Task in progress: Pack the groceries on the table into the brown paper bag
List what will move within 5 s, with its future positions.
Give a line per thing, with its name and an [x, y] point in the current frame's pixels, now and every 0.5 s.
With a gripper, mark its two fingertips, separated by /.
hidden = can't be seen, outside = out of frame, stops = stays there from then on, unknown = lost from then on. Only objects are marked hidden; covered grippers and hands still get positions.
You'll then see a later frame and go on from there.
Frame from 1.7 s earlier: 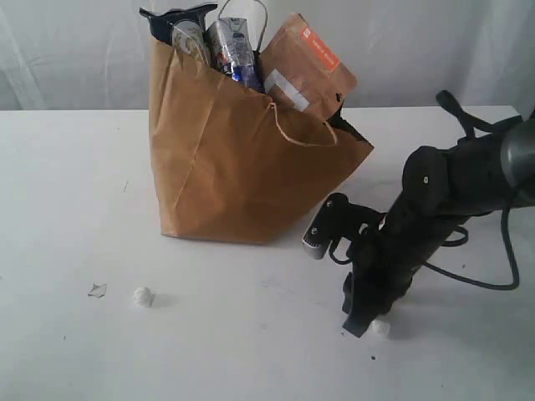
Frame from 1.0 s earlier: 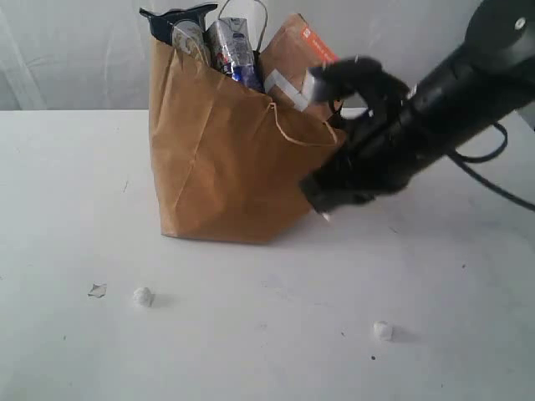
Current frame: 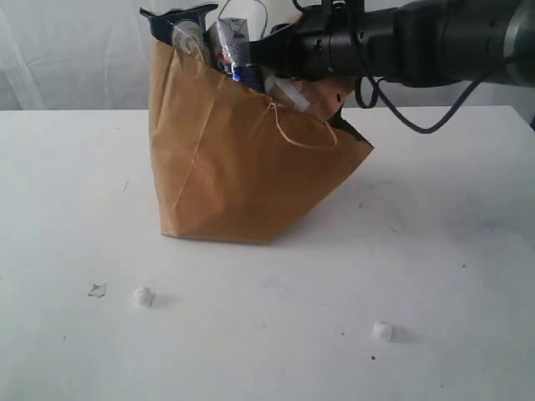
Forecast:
robot's right gripper: [257, 54]/[273, 54] [252, 44]/[269, 43] [303, 64]/[304, 63] [433, 222]/[433, 222] [383, 275]/[388, 271] [367, 316]/[385, 300] [369, 334]/[384, 316] [375, 342]/[387, 326] [376, 329]/[381, 324] [386, 256]/[390, 251] [410, 91]/[416, 90]

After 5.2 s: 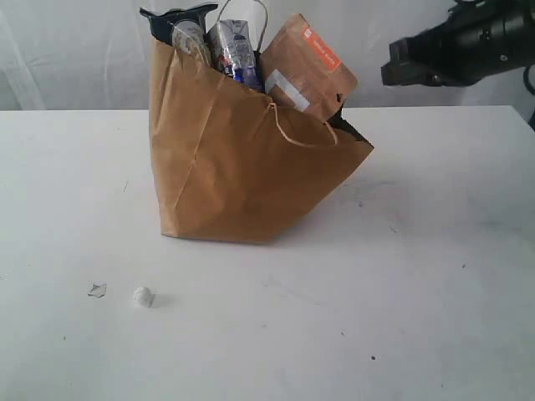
robot's right gripper: [381, 70]/[386, 70] [353, 78]/[356, 79] outside outside [250, 41]/[253, 40] [234, 48]/[259, 40] [232, 88]/[232, 88] [161, 167]/[161, 167] [108, 306]/[112, 296] [138, 288]/[149, 253] [126, 317]/[139, 281]

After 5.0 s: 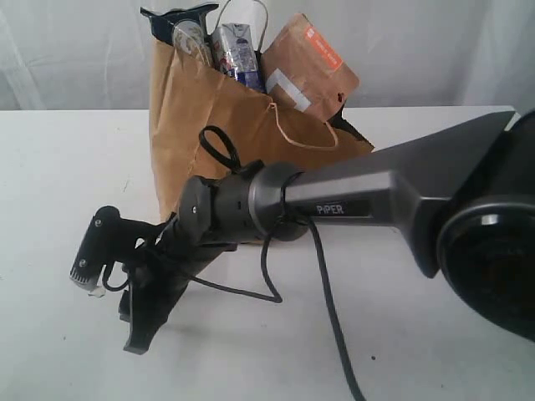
robot's right gripper: [126, 317]/[139, 281] [126, 304]/[136, 282] [129, 301]/[134, 293] [113, 235]/[116, 231] [225, 40]/[228, 38] [253, 66]/[256, 64] [245, 78]/[262, 65] [251, 50]/[269, 37] outside outside outside

